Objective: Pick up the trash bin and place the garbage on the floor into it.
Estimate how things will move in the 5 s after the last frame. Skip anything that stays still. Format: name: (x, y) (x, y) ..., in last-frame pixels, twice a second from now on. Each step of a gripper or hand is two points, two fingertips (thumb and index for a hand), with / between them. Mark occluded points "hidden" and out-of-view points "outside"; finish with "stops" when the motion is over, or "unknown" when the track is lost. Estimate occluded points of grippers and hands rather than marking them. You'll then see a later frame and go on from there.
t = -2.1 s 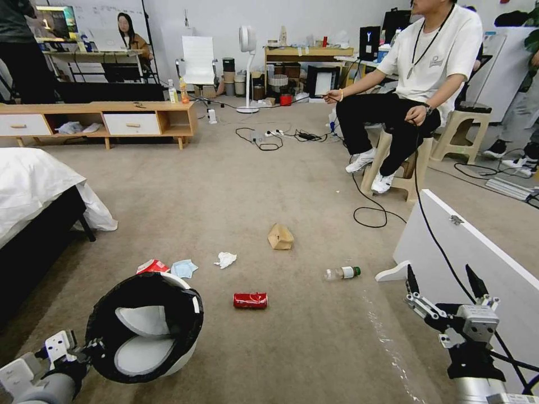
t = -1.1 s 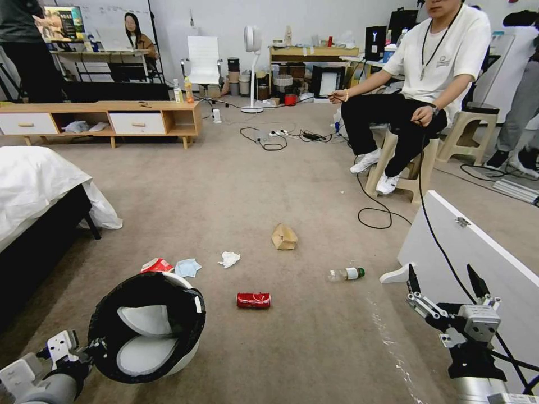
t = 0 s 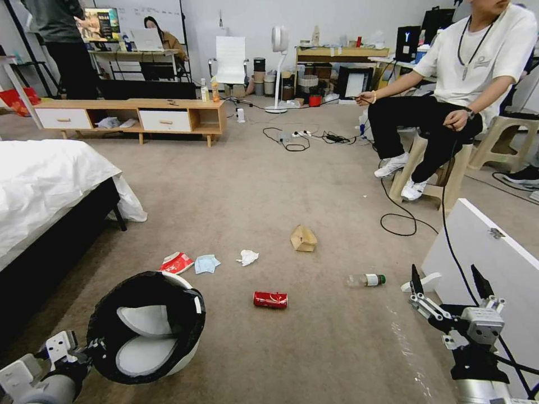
red soda can: (270, 300) (280, 300) (292, 301) (296, 301) (297, 302) (299, 309) (301, 325) (303, 341) (305, 350) stops
hand on the left: (358, 95)/(355, 98) (374, 96)/(371, 99) (394, 98)/(391, 101) (404, 98)/(401, 102) (405, 99)/(401, 102) (408, 100)/(404, 103) (413, 102)/(410, 106) (418, 105)/(415, 108) stops
hand on the right: (444, 123)/(449, 127) (464, 125)/(469, 130) (489, 129)/(495, 133) (501, 131)/(508, 136) (502, 132)/(509, 136) (507, 134)/(514, 138) outside outside outside outside outside

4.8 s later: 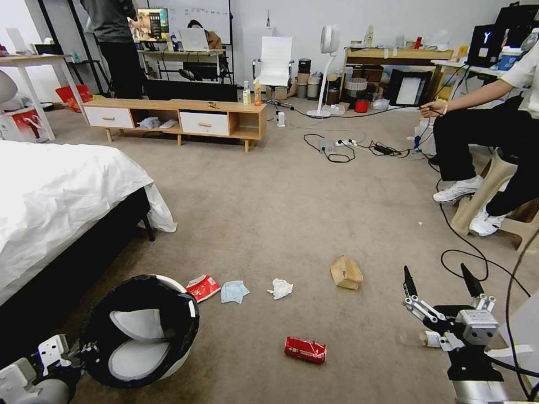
trash bin with black liner: (140, 331) (139, 332) (138, 333) (137, 334) (141, 336) (145, 337) (148, 338) (150, 339) (151, 340) (154, 341) (156, 342)
robot's left gripper: (96, 340)/(97, 340) (94, 341)/(95, 340) (93, 342)/(94, 341) (93, 342)/(94, 342) (96, 344)/(97, 343) (100, 344)/(101, 343) (105, 345)/(106, 344) (105, 346)/(106, 345) (106, 347)/(107, 347) (108, 348)/(109, 348) (113, 349)/(114, 348)
robot's right gripper: (463, 270)/(407, 271) (463, 269)/(407, 270) (462, 269)/(406, 270) (457, 263)/(403, 268) (425, 273)/(383, 285) (400, 296)/(363, 309) (392, 307)/(357, 320) (374, 322)/(343, 336) (359, 327)/(329, 343) (362, 336)/(335, 355) (359, 337)/(333, 357)

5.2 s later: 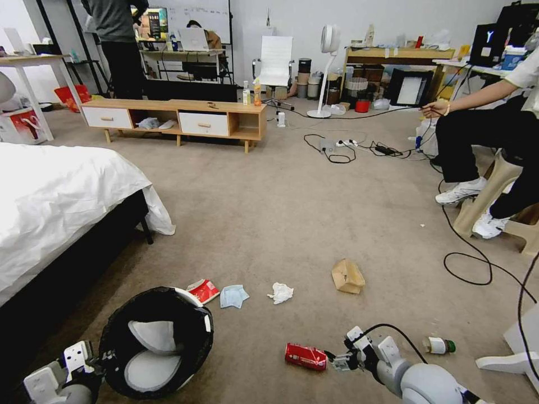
trash bin with black liner: (157, 343) (155, 342) (154, 341) (152, 341) (150, 344) (149, 346) (148, 347) stops
robot's left gripper: (113, 349)/(114, 348) (110, 349)/(111, 348) (109, 348)/(110, 348) (108, 349)/(109, 348) (105, 351)/(106, 351) (104, 353)/(105, 353) (102, 355)/(103, 354) (99, 356)/(100, 356) stops
robot's right gripper: (352, 333)/(327, 354) (336, 337)/(312, 358) (332, 342)/(310, 365) (329, 342)/(308, 365) (327, 344)/(306, 366) (323, 342)/(302, 364) (322, 343)/(302, 364) (319, 345)/(300, 367) (321, 347)/(302, 368) (319, 349)/(303, 369) (314, 350)/(299, 369)

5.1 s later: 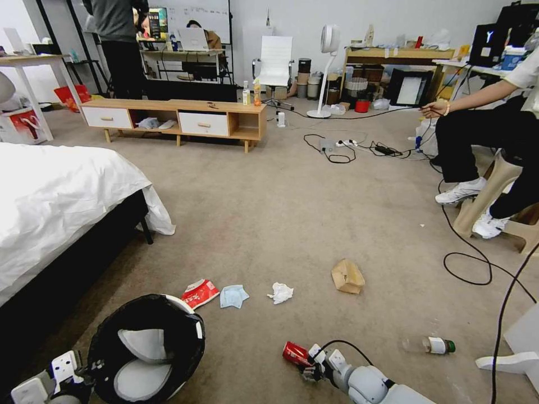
trash bin with black liner: (147, 351) (150, 350) (152, 348) (156, 346) (162, 344) (169, 338) (173, 331) (171, 330) (166, 333) stops
red soda can: (302, 358) (305, 351) (310, 340) (314, 321) (318, 300) (312, 277) (293, 257) (260, 252) (225, 267) (200, 281) (190, 293)
robot's left gripper: (101, 359)/(102, 358) (104, 358)/(105, 357) (109, 355)/(110, 355) (111, 351)/(112, 351) (118, 348)/(119, 348) (128, 344)/(128, 343) (133, 334)/(134, 334) (124, 337)/(125, 337) (119, 339)/(120, 339) (120, 339)/(121, 339) (124, 338)/(125, 338)
robot's right gripper: (314, 351)/(300, 368) (312, 355)/(306, 362) (312, 344)/(311, 345) (315, 326)/(314, 327) (322, 307)/(321, 308) (313, 281)/(312, 282) (295, 262)/(294, 264) (247, 252)/(246, 253) (212, 274)/(210, 275) (201, 290)/(200, 292) (191, 302)/(189, 303)

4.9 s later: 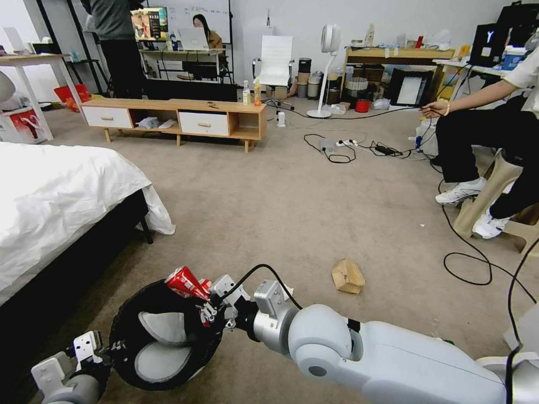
red soda can: (194, 291) (176, 298) (167, 311) (163, 327) (175, 329) (178, 330) (183, 331) (196, 334) stops
robot's right gripper: (194, 300)/(193, 301) (177, 306)/(175, 308) (171, 319)/(170, 320) (168, 335)/(167, 337) (181, 338)/(179, 340) (183, 339)/(182, 340) (188, 337)/(182, 343) (198, 325)/(175, 351) (198, 297)/(169, 327) (216, 271)/(184, 299) (341, 205)/(305, 220)

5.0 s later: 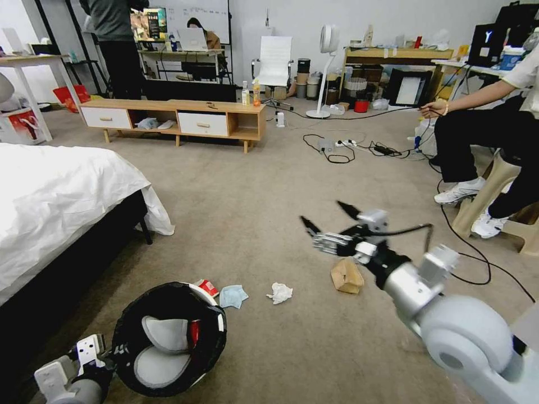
hand on the left: (422, 107)/(419, 110) (423, 107)/(420, 110) (423, 107)/(420, 110) (423, 107)/(420, 110) (420, 106)/(418, 110) (415, 105)/(412, 109) (412, 105)/(409, 108) (412, 105)/(410, 108) (410, 107)/(408, 111) stops
robot's right gripper: (341, 205)/(305, 220) (432, 192)/(382, 201) (475, 209)/(416, 214) (484, 229)/(423, 227) (482, 233)/(421, 230) (476, 235)/(417, 232) (476, 235)/(417, 232) (474, 234)/(416, 232) stops

